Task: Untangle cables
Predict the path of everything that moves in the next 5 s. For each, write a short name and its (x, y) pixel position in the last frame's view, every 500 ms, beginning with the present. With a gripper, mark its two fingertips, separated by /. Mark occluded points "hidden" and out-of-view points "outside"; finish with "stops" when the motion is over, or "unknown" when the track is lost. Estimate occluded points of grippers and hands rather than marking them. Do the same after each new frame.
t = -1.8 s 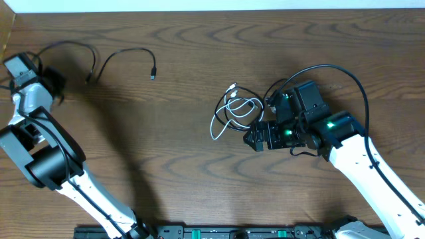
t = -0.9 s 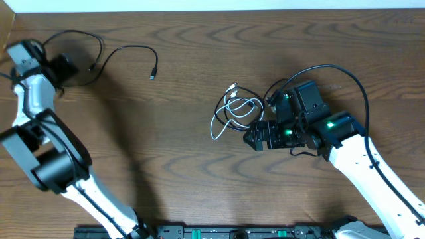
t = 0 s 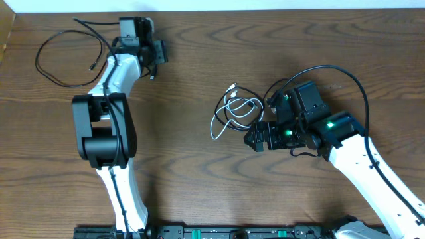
long black cable: (90, 58) (90, 58) (90, 54) (91, 50) (91, 48) (91, 48) (92, 44) (93, 39) stops
robot's left gripper: (149, 51)/(165, 49) (150, 60)/(159, 59) (142, 35)/(143, 34) (107, 29)/(136, 26) (51, 75)/(76, 59) (56, 80)/(78, 62) (68, 75)/(76, 69) (55, 60)/(75, 41) (53, 76)/(74, 56) (124, 57)/(140, 38) (203, 100)/(225, 103)
robot's right gripper: (245, 140)/(273, 138) (244, 139)/(272, 137) (245, 141)/(273, 139) (245, 141)/(273, 139) (245, 141)/(273, 139) (245, 140)/(273, 138) (244, 138)/(272, 137) (243, 136)/(271, 136) (254, 126)/(283, 130) (308, 111)/(333, 131) (308, 116)/(333, 136)

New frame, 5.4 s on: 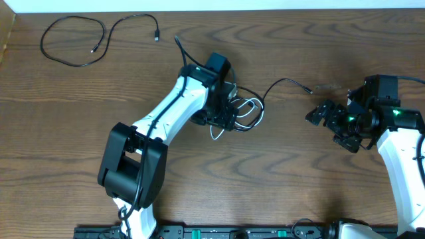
white cable: (236, 110) (237, 110) (250, 100) (235, 123) (252, 92) (274, 64) (258, 69) (215, 53) (170, 62) (184, 53) (134, 64)
coiled black cable: (252, 105) (253, 104) (255, 98) (243, 151) (252, 132) (261, 123) (250, 117) (246, 123) (228, 143) stops
robot's left gripper: (210, 121)/(232, 128) (224, 126)/(225, 126) (255, 92)/(256, 92) (255, 73)/(256, 74) (271, 42)/(272, 43) (281, 23)/(282, 24) (240, 15)/(241, 15) outside outside outside (105, 17)/(105, 15)
robot's right gripper: (308, 116)/(333, 136) (308, 117)/(333, 137) (306, 122)/(333, 139) (287, 119)/(310, 132) (252, 112)/(272, 120) (257, 105)/(283, 119) (273, 106)/(299, 123) (285, 110)/(313, 126) (276, 114)/(303, 130) (268, 117)/(296, 131) (268, 117)/(296, 131)

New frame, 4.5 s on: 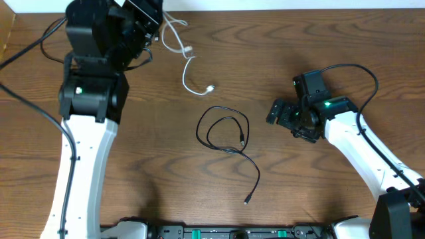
white cable: (184, 53) (134, 64) (83, 75) (33, 93) hidden hidden (15, 88) (18, 106) (13, 111) stops
robot's left gripper: outside (105, 17)/(105, 15) (32, 32)/(32, 31) outside (0, 64)/(2, 63) (2, 69)/(3, 69) outside outside outside outside (1, 151)/(8, 139)

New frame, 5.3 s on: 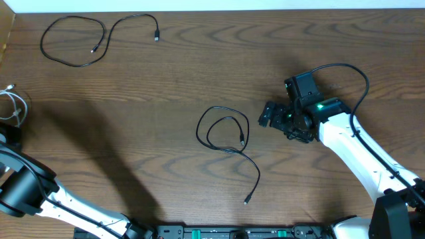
coiled black cable: (228, 143) (228, 143) (228, 143) (228, 143) (228, 143) (228, 143) (228, 143) (228, 143) (228, 143) (229, 146) (227, 121)
robot's left gripper: (7, 146)/(12, 138) (14, 126)/(16, 121) (11, 89)/(18, 69) (142, 72)/(156, 55) (170, 112)/(194, 98) (150, 115)/(182, 105) (169, 130)/(199, 123) (185, 131)/(206, 124) (192, 139)/(208, 136) (200, 138)/(201, 138) (207, 99)/(209, 98)
robot's right gripper: (260, 119)/(288, 132) (260, 119)/(288, 132) (261, 118)/(289, 130) (289, 111)/(317, 127) (321, 111)/(350, 129) (328, 111)/(358, 128) stops

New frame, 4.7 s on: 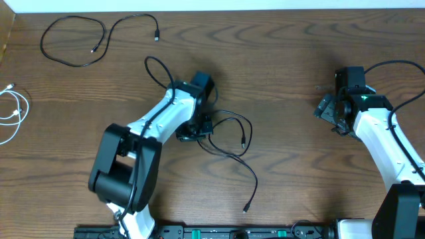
coiled black cable: (229, 148) (226, 103) (211, 126) (207, 143) (201, 148) (201, 148) (201, 148) (201, 148) (201, 148) (206, 143) (208, 140)
robot's left gripper: (198, 137)/(199, 137) (210, 88)/(211, 88) (195, 108)/(196, 108) (189, 126)/(199, 124) (168, 106)/(188, 103) (150, 100)/(169, 98) (165, 108)/(183, 110) (169, 112)/(185, 113) (174, 113)/(188, 114) (182, 111)/(183, 111) (186, 87)/(187, 87)

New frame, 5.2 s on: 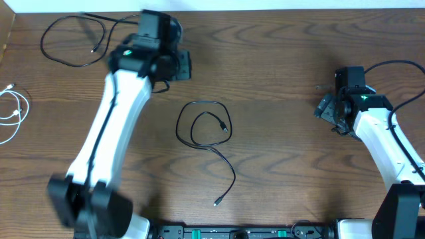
coiled black cable: (207, 140) (207, 140) (207, 140) (207, 140) (207, 138) (206, 122) (209, 111) (238, 122) (232, 121) (232, 119) (232, 118)
robot's left gripper: (182, 65)/(183, 65) (163, 97)/(187, 96) (168, 122)/(184, 122) (167, 132)/(182, 132) (177, 131)/(178, 131) (176, 98)/(178, 98) (202, 96)/(203, 96) (221, 105)/(222, 106) (220, 100)/(222, 100) (229, 100)/(230, 100) (229, 97)/(230, 97)
robot's right gripper: (326, 111)/(357, 128) (326, 111)/(357, 128) (326, 111)/(357, 128) (326, 111)/(357, 128) (326, 111)/(357, 128) (326, 111)/(357, 128) (324, 105)/(354, 123) (275, 86)/(292, 92) (259, 109)/(260, 100) (248, 110)/(260, 102) (246, 112)/(256, 104)

